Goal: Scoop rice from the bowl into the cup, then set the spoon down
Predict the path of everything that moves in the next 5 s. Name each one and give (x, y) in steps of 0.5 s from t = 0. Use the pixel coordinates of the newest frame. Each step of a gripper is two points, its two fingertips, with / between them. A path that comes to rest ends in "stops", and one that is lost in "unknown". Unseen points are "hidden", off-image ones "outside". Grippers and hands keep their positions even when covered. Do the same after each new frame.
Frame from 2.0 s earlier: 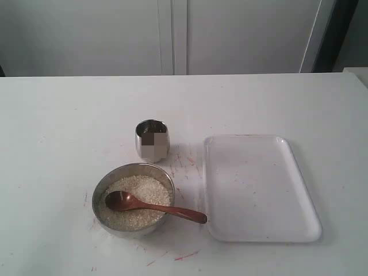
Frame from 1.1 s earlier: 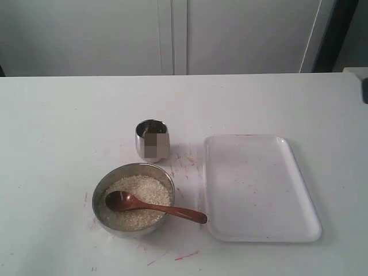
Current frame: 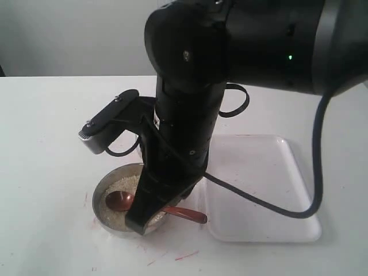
brown wooden spoon: (156, 207) (156, 207) (156, 207) (156, 207) (156, 207) (156, 207) (156, 207) (156, 207) (155, 208) (155, 196) (155, 184)
robot's right gripper: (168, 201)/(168, 201) (157, 217)/(176, 187) (171, 229)/(184, 199) (179, 223)/(189, 192) (177, 233)/(187, 203) (175, 231)/(186, 203) (173, 233)/(184, 206) (170, 231)/(181, 204) (173, 231)/(181, 212) (177, 228)/(182, 218) (182, 207)/(187, 196)

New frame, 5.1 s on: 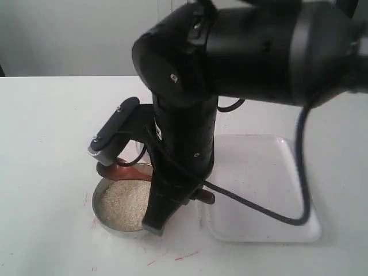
brown wooden spoon: (155, 181) hidden (177, 176) (183, 170) (172, 170) (175, 181) hidden (160, 205) (158, 196) (149, 190) (183, 171)
robot's right gripper: (179, 202)/(185, 190) (183, 190)/(185, 176) (210, 170)/(208, 158) (210, 174)/(207, 163) (198, 171)/(195, 160) (201, 184)/(199, 173) (192, 201)/(192, 189) (184, 220)/(187, 209) (180, 215)/(185, 205) (173, 212)/(178, 201) (205, 190)/(210, 180)

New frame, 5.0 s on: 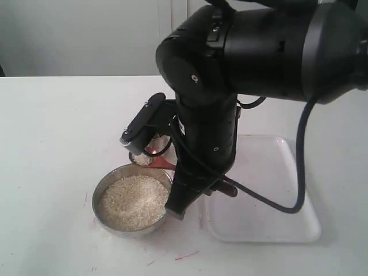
brown wooden spoon: (183, 171) (179, 149) (176, 127) (177, 116) (185, 120) (185, 125) (187, 125) (183, 127) (183, 125) hidden hidden
robot's right gripper: (205, 190)/(210, 180) (194, 139)/(201, 133) (193, 136)/(199, 130) (192, 134)/(198, 126) (202, 136)/(207, 128) (204, 139)/(208, 130) (207, 137)/(211, 129) (203, 139)/(206, 130) (207, 131)/(209, 122) (207, 130)/(209, 121) (204, 126)/(206, 117)

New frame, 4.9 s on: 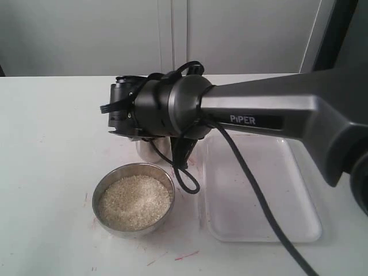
brown wooden spoon: hidden hidden hidden hidden hidden hidden hidden (209, 108) (238, 91) (273, 100) (269, 132)
robot's right gripper: (205, 126)/(207, 116) (203, 127)/(204, 117) (209, 127)/(210, 118) (205, 126)/(206, 116) (205, 127)/(206, 117) (204, 127)/(206, 118) (209, 134)/(213, 125) (218, 133)/(227, 127) (240, 97)/(251, 93) (287, 150)/(298, 147) (277, 168)/(290, 168)

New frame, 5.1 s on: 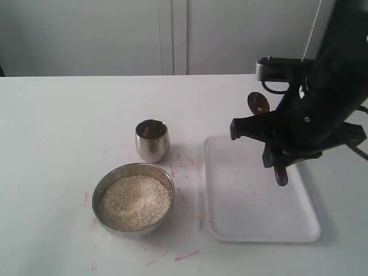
brown wooden spoon: (269, 139) (253, 164) (259, 175) (255, 169) (255, 170) (257, 179) stops
robot's right gripper: (265, 163)/(277, 163) (253, 185)/(263, 184) (258, 196)/(268, 195) (254, 192)/(263, 191) (255, 192)/(264, 192) (255, 195)/(268, 195) (254, 153)/(268, 153) (312, 120)/(330, 117) outside outside outside

